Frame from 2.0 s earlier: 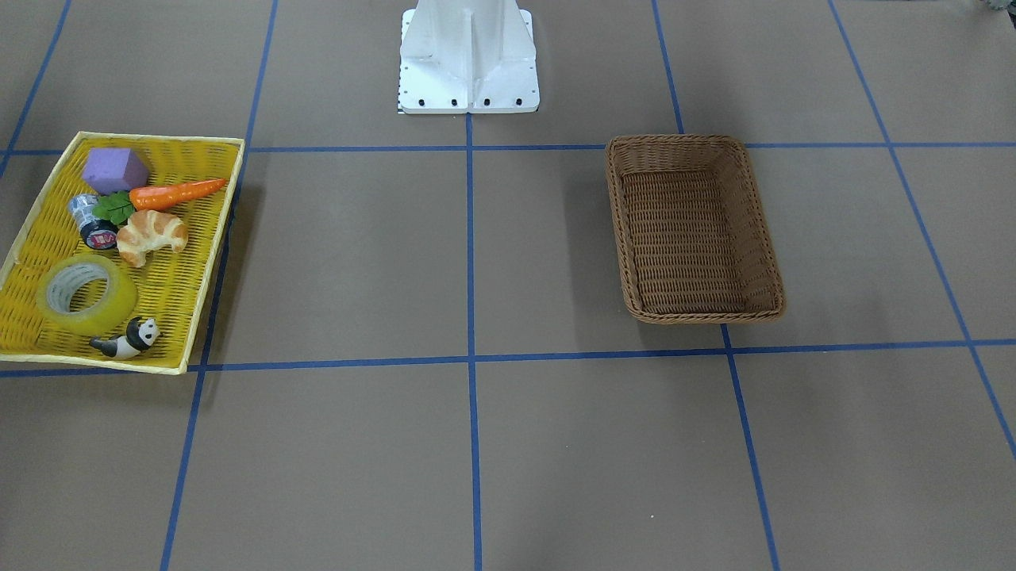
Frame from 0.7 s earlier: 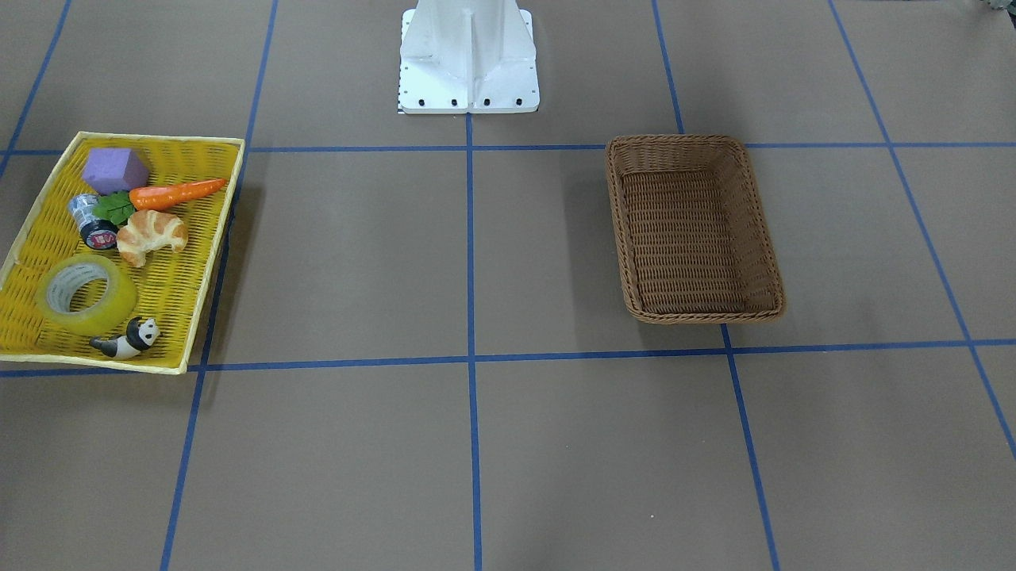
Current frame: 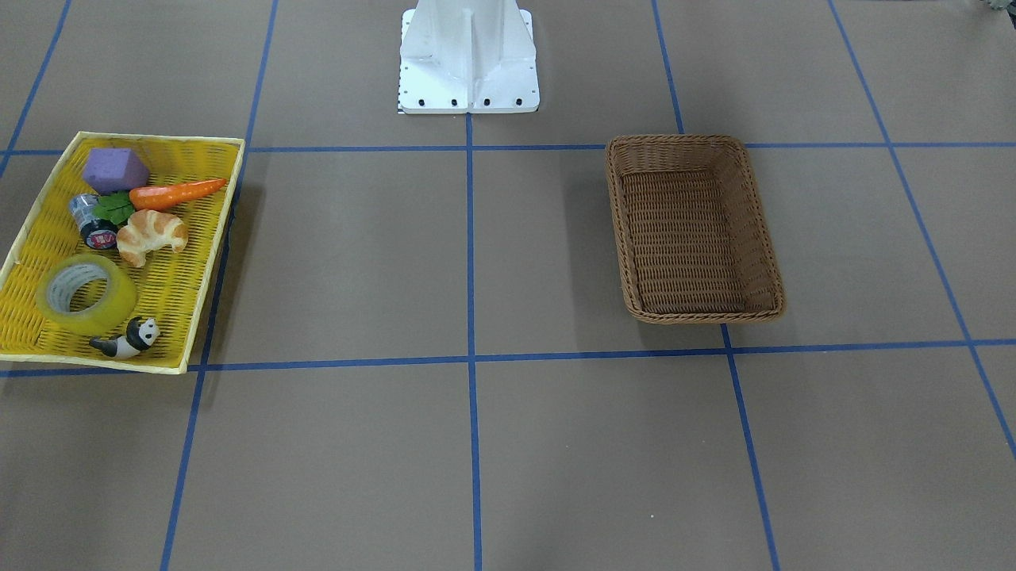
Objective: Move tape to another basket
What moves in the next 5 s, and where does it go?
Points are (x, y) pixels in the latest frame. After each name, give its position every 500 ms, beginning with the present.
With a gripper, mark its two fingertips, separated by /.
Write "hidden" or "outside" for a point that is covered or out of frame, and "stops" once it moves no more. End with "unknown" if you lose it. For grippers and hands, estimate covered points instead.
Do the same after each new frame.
yellow tape roll: (87, 293) (87, 293) (87, 293) (87, 293) (87, 293) (78, 286) (56, 270) (131, 229) (202, 177) (258, 126) (301, 87)
robot's left gripper: outside outside outside outside outside outside outside outside (1000, 201)/(954, 177) (941, 194)/(899, 153) (848, 188)/(825, 143)
robot's right gripper: outside (67, 267)/outside (69, 268)/(6, 301) (72, 271)/(13, 304) (79, 272)/(27, 301) (60, 285)/(45, 294) (26, 281)/(12, 289) (77, 256)/(62, 264) (190, 195)/(177, 205) (228, 142)/(218, 155) (283, 115)/(275, 129)

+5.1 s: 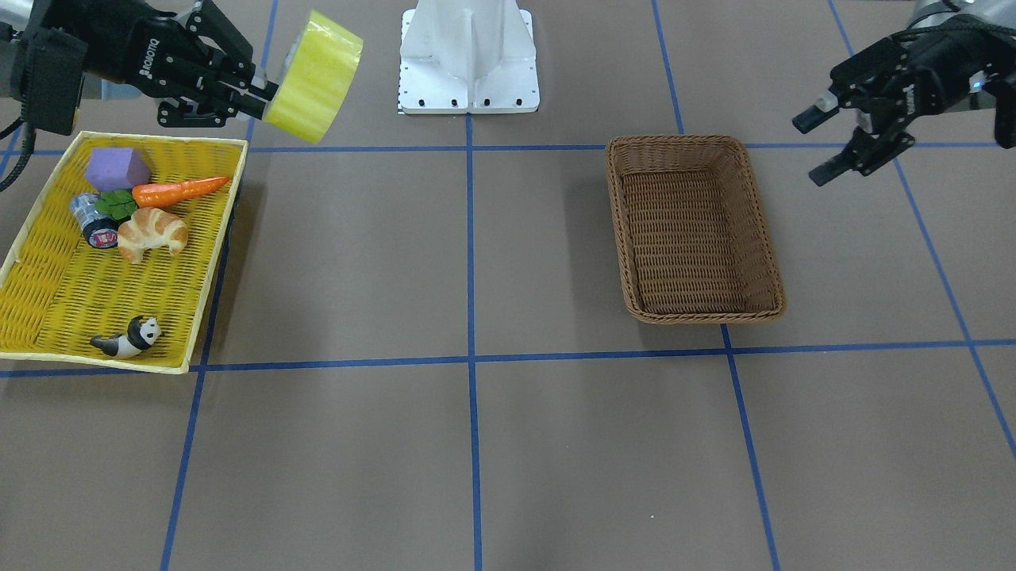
yellow tape roll: (313, 76) (371, 52) (429, 29) (438, 27) (445, 25) (466, 39) (494, 61) (522, 83) (602, 152) (692, 229) (720, 257)
robot's left gripper: (803, 180)/(788, 132) (639, 129)/(645, 75) (507, 63)/(512, 8) (481, 40)/outside (464, 29)/outside (463, 19)/(462, 4) (475, 4)/outside (554, 95)/(550, 83) (656, 190)/(647, 183) (710, 235)/(698, 230) (695, 236)/(683, 233)
robot's right gripper: (296, 106)/(288, 121) (372, 66)/(367, 81) (415, 47)/(410, 62) (424, 46)/(419, 60) (431, 42)/(426, 55) (436, 29)/(423, 70) (403, 47)/(384, 103) (257, 165)/(225, 214) (64, 303)/outside outside outside

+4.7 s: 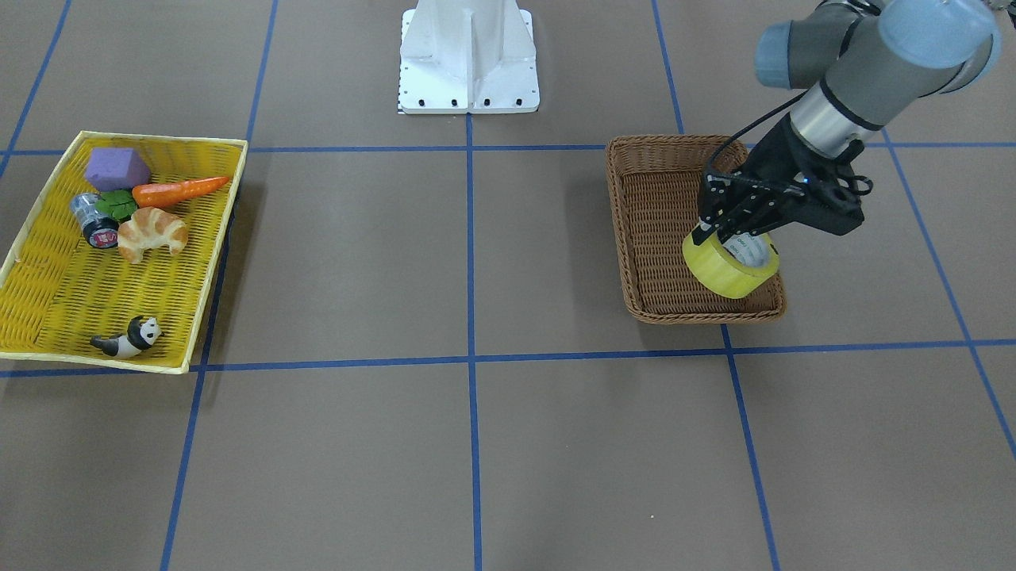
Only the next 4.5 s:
yellow tape roll: (730, 262) (713, 253) (696, 244) stops
robot's left gripper: (709, 243)/(696, 239) (690, 230)/(678, 227) (705, 222)/(676, 216) (812, 211)/(759, 202) outside/(966, 204) outside stops

